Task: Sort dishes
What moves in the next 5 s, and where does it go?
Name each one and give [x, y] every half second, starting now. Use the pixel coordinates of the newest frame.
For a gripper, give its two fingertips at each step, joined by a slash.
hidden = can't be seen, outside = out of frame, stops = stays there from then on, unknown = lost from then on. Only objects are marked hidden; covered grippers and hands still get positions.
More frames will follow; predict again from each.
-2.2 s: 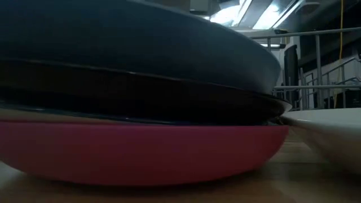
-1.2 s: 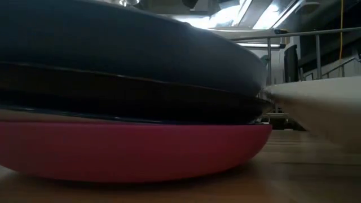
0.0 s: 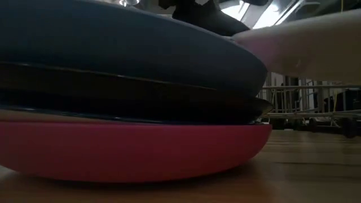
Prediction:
white plate: [322, 46] [311, 23] [298, 8] [293, 8] [293, 8] hidden hidden hidden hidden hidden hidden
blue-grey plate: [116, 51] [116, 51] [116, 51] [113, 55] [109, 61] [113, 59] [115, 58] [116, 58] stops
black plate: [123, 96] [123, 96] [123, 96] [122, 99] [120, 103] stops
left gripper: [274, 37]/[267, 48] [261, 19]/[254, 38] [254, 9]/[248, 27] [247, 5]/[242, 19] [237, 1]/[231, 11] outside outside outside outside outside outside

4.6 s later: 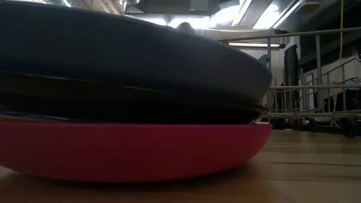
white plate: hidden hidden [221, 2] [228, 4] [230, 5] [226, 6] [214, 8] [213, 8] [216, 9] [219, 9] [223, 8]
right gripper: outside outside outside outside [282, 0]/[283, 3] [273, 0]/[276, 2] [261, 9]/[261, 12] [260, 11]/[260, 15] [262, 11]/[262, 16] [265, 11]/[264, 17] [264, 8]/[264, 13]

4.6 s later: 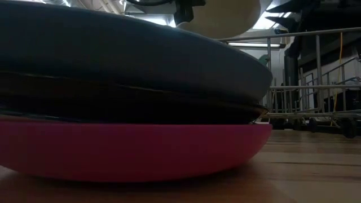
white plate: [220, 9] [224, 7] [228, 5] [232, 3] [232, 3] [234, 7] [230, 7] [229, 5] [228, 3] stops
left gripper: [202, 0]/[205, 3] outside outside outside [208, 0]/[211, 1] [213, 0]/[216, 2] [203, 0]/[206, 1] [214, 0]/[218, 1] [210, 0]/[213, 1] [203, 0]/[207, 1] outside
right gripper: [265, 11]/[265, 17] [263, 7]/[264, 12] [261, 4]/[263, 7] [259, 0]/[262, 1] [266, 0]/[270, 1] [258, 11]/[256, 16] [252, 12]/[249, 16] [254, 3]/[252, 7] [259, 1]/[259, 3] [264, 0]/[266, 1] outside

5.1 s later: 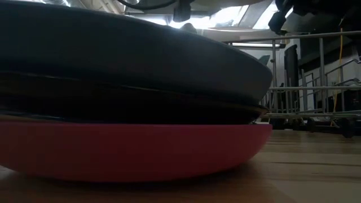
left gripper: outside outside outside [196, 0]/[203, 1] [197, 0]/[205, 3] [195, 0]/[202, 6] [193, 0]/[202, 8] [190, 0]/[198, 9] [187, 0]/[195, 10] outside outside

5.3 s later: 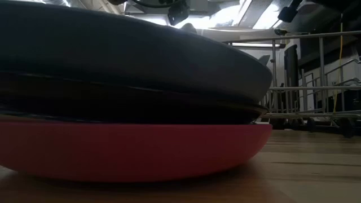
white plate: hidden hidden [299, 7] [301, 22] [303, 42] [302, 52] [300, 57] [299, 61] [297, 65] [292, 71] [290, 82]
right gripper: outside outside outside outside [317, 24]/[322, 27] [315, 27]/[319, 30] [311, 33]/[315, 36] [307, 38]/[312, 42] [303, 42]/[309, 45] [297, 48]/[302, 51] [292, 60]/[300, 62]

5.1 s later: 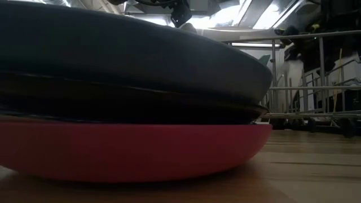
right gripper: [291, 62]/[300, 64] [288, 62]/[305, 67] [286, 60]/[313, 65] [301, 36]/[321, 39] outside outside outside outside outside outside outside

